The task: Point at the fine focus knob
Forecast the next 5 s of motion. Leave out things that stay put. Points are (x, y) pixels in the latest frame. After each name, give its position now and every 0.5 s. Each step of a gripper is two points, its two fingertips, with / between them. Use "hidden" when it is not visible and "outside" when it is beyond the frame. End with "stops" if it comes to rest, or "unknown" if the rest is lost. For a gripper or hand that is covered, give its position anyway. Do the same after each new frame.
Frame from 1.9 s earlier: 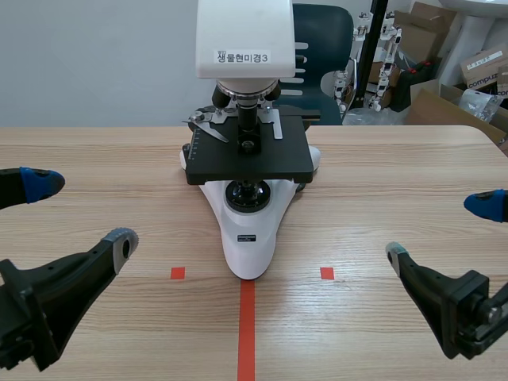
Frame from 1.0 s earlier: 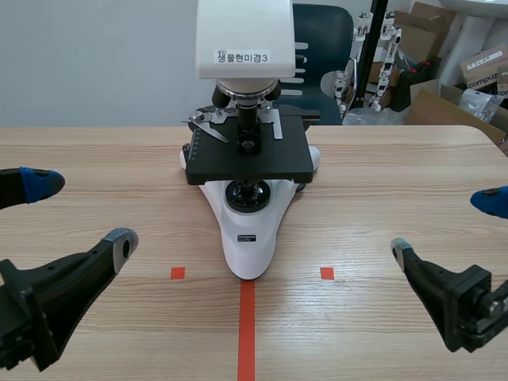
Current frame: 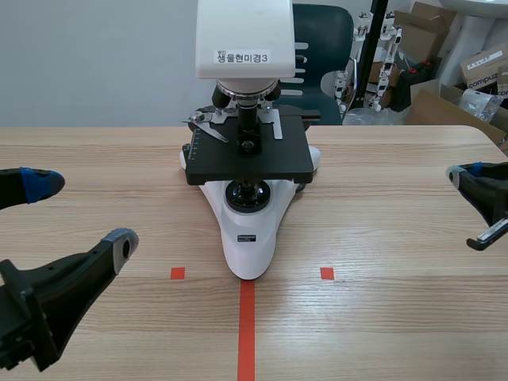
robot's right gripper: (462, 171)/(463, 170) (387, 153)/(387, 153) (419, 117)/(420, 116) (378, 114)/(378, 114) (383, 114)/(383, 114) (392, 111)/(392, 111) (392, 111)/(392, 111) (383, 110)/(383, 109) stops

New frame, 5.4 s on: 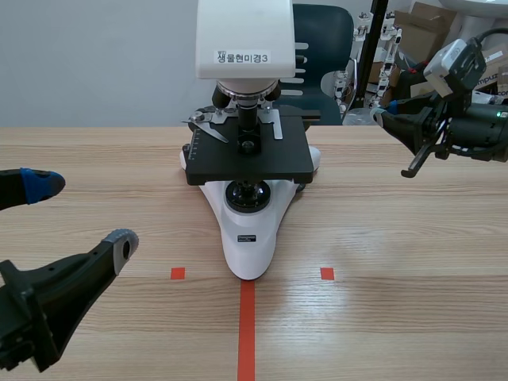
robot's right gripper: (381, 110)/(381, 110) (381, 110)/(381, 110) (381, 110)/(381, 110) (381, 110)/(381, 110) (381, 110)/(381, 110) (435, 93)/(470, 65) outside outside (351, 245)/(391, 191) (334, 131)/(416, 81) (361, 139)/(452, 93)

